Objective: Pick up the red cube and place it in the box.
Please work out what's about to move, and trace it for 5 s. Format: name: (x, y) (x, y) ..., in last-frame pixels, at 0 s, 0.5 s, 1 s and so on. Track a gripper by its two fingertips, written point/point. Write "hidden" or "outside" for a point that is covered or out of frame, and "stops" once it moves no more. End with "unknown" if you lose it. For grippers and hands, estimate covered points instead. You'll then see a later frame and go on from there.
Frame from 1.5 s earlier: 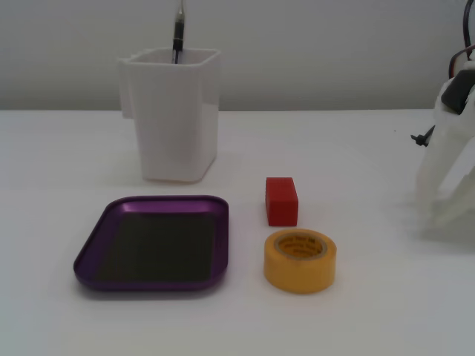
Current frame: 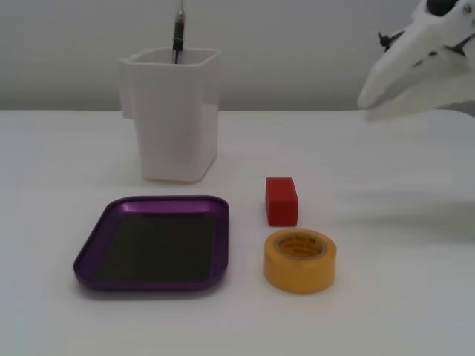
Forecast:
red cube: (281, 201) (281, 201) (281, 201) (281, 201) (284, 192) (287, 143) (248, 108) (202, 146) (157, 184) (165, 201) (173, 218)
gripper: (367, 115)/(367, 115) (344, 134)/(311, 126) (309, 191)/(268, 196) (309, 204)/(269, 209) (307, 214)/(294, 216) (296, 136)/(286, 135) (241, 158)/(230, 155) (170, 186)/(160, 183) (166, 203)/(155, 201) (187, 239)/(177, 238) (196, 231)/(173, 229)

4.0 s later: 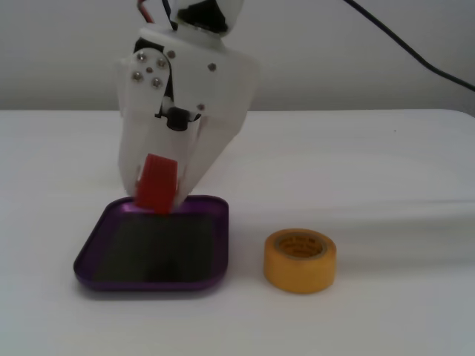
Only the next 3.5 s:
red cube: (157, 184) (165, 201) (173, 218) (175, 222) stops
gripper: (166, 203)/(155, 201) (187, 239)/(177, 238) (196, 231)/(173, 229) (165, 60)/(125, 42) outside (399, 105)/(372, 89) (380, 180)/(360, 160) (397, 224)/(372, 207)

